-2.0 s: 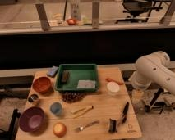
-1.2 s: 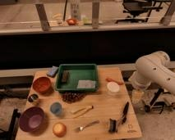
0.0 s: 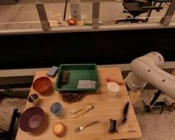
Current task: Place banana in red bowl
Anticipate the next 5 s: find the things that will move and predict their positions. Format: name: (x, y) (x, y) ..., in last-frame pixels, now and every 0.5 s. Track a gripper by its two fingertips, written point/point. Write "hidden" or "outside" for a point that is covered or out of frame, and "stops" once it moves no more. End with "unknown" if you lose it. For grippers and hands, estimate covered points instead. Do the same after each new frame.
robot gripper: (125, 83)/(132, 104) (120, 84)/(129, 103) (115, 84)/(126, 103) (109, 85)/(121, 102) (104, 85)/(116, 100) (98, 86)/(113, 99) (95, 87)/(111, 99) (93, 88)/(109, 99) (90, 88)/(108, 99) (86, 88)/(104, 99) (82, 89)/(101, 99)

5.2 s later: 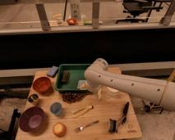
yellow banana-like tongs: (83, 111) (83, 111) (83, 111) (83, 111) (83, 111) (83, 111) (83, 112) (84, 112) (82, 108) (80, 105) (78, 101)
robot gripper: (80, 89)/(99, 99) (79, 90)/(97, 100) (77, 91)/(95, 100) (77, 95)/(95, 105) (76, 100)/(93, 109) (75, 105)/(91, 114) (78, 107)/(89, 115) (83, 109)/(86, 113) (81, 105)/(84, 109) (79, 102)/(82, 106) (77, 99)/(80, 102)

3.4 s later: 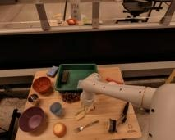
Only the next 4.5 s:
yellow banana-like tongs: (84, 112) (82, 109) (80, 105) (78, 102) (76, 98) (74, 95) (72, 91) (69, 88) (67, 84) (66, 81)
robot gripper: (83, 109)/(86, 113) (81, 106)/(84, 110) (79, 103)/(82, 106) (77, 99)/(80, 103) (75, 96)/(78, 99) (73, 92)/(76, 96) (71, 89)/(74, 93) (69, 86)/(71, 89) (67, 82)/(69, 86) (65, 80)/(68, 83)

